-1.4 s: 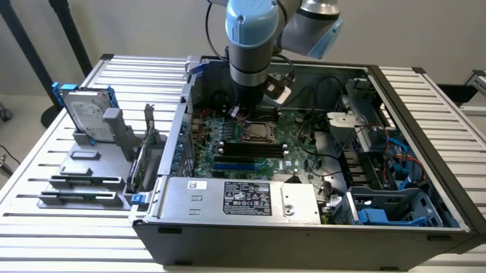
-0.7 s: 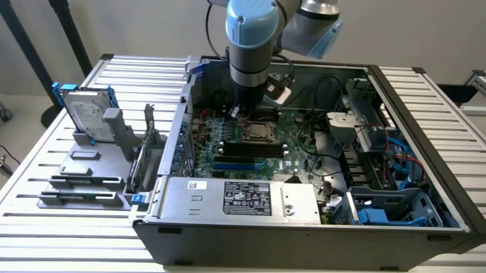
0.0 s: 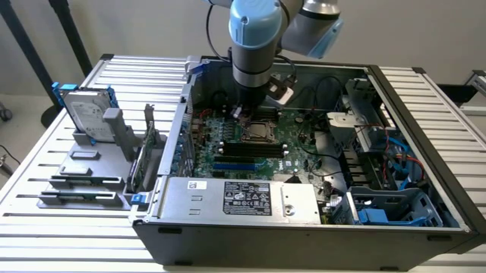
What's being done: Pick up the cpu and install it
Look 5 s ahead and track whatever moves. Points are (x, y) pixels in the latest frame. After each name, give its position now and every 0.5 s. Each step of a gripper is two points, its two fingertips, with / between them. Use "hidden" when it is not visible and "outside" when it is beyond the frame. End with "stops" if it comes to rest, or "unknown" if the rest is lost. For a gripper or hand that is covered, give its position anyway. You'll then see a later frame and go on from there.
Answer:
gripper: (250, 118)/(250, 118) (252, 119)/(252, 118) (253, 119)/(253, 119) (255, 119)/(255, 119) (257, 120)/(257, 119) (259, 120)/(259, 120) (261, 120)/(261, 120) stops

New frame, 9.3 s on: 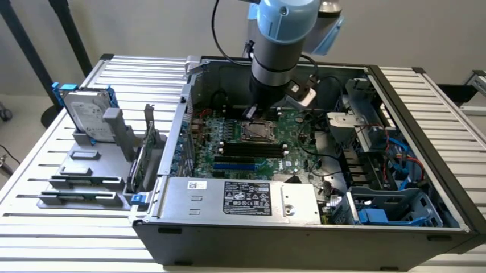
gripper: (260, 118)/(260, 118) (256, 120)/(256, 119) (253, 121)/(253, 121) (252, 122)/(252, 122) (251, 123)/(251, 123) (249, 125)/(249, 124) (245, 125)/(245, 125) (245, 127)/(245, 127) (245, 129)/(245, 129) (243, 131)/(243, 131) (241, 132)/(241, 132)

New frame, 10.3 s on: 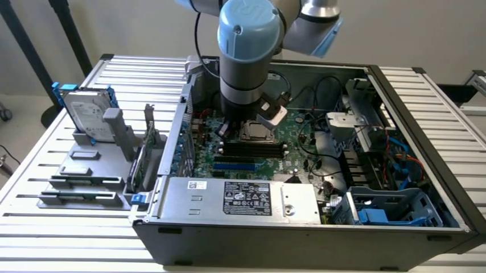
gripper: (237, 134)/(238, 134) (237, 129)/(238, 129) (237, 126)/(237, 126) (236, 124)/(236, 124) (235, 123)/(235, 123) (235, 122)/(235, 121) (234, 121)/(234, 121) (235, 121)/(235, 121) (237, 121)/(237, 121) stops

